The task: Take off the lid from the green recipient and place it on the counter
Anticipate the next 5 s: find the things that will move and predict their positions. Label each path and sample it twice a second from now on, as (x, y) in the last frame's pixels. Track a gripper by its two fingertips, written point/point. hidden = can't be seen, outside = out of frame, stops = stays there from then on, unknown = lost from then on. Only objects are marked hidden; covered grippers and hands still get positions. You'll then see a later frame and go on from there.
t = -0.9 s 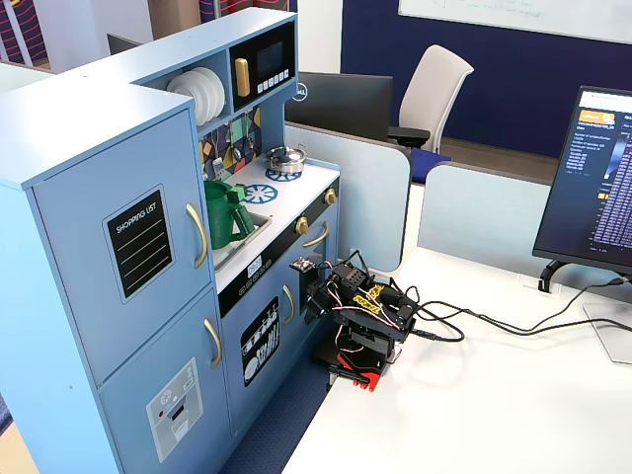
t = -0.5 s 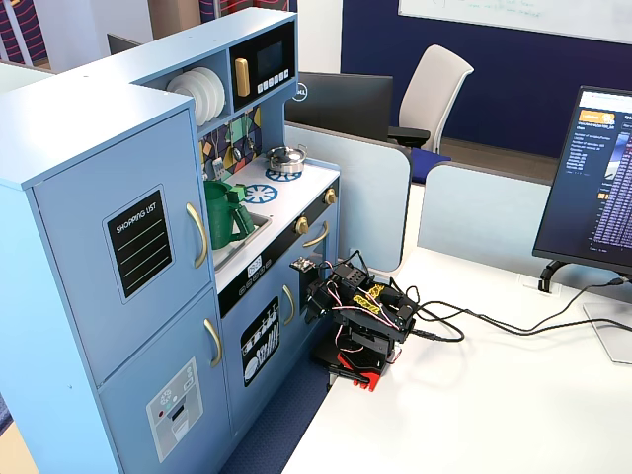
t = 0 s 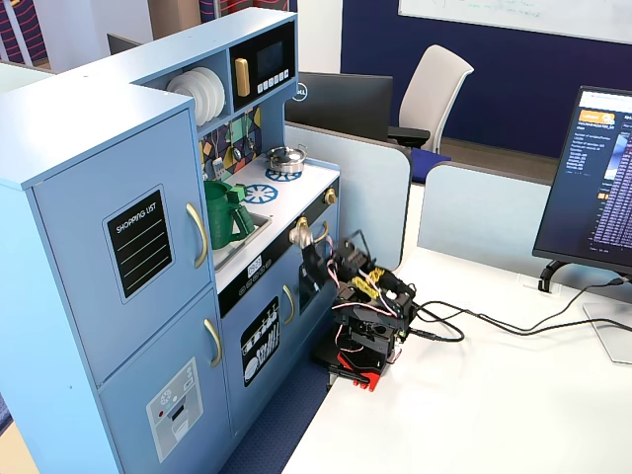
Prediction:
green lid: (219, 192) (219, 192) (219, 192) (219, 192) (219, 192) (219, 192) (219, 192) (219, 192) (220, 185) (232, 174) (253, 167)
black robot gripper: (305, 295)/(311, 291) (255, 231)/(272, 210) (237, 217)/(256, 190) (227, 209)/(249, 183) (220, 205)/(242, 182) (217, 205)/(239, 183) (214, 206)/(236, 184) (220, 198)/(234, 185) (222, 191)/(235, 181) (236, 179)/(250, 170) (260, 171)/(274, 164)

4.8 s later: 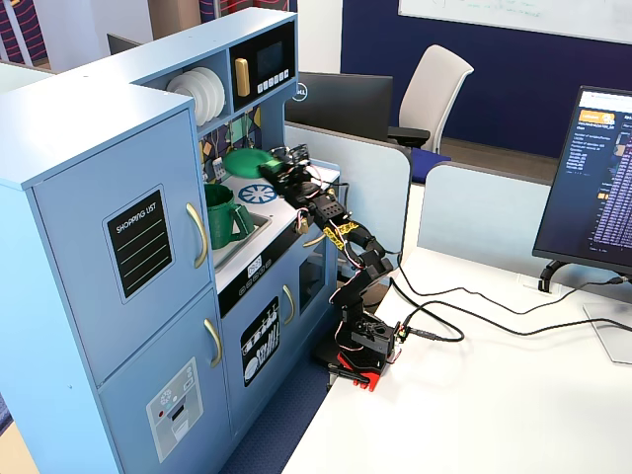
green lid: (251, 163) (257, 174) (264, 185) (271, 197) stops
black robot gripper: (258, 167)/(272, 160) (264, 177)/(277, 171) (270, 187)/(283, 182) (276, 198)/(289, 193) (263, 198)/(291, 189) (262, 204)/(294, 192) (268, 214)/(296, 202) (271, 241)/(291, 229) (290, 289)/(301, 282) (305, 328)/(309, 324) (303, 328)/(307, 324)

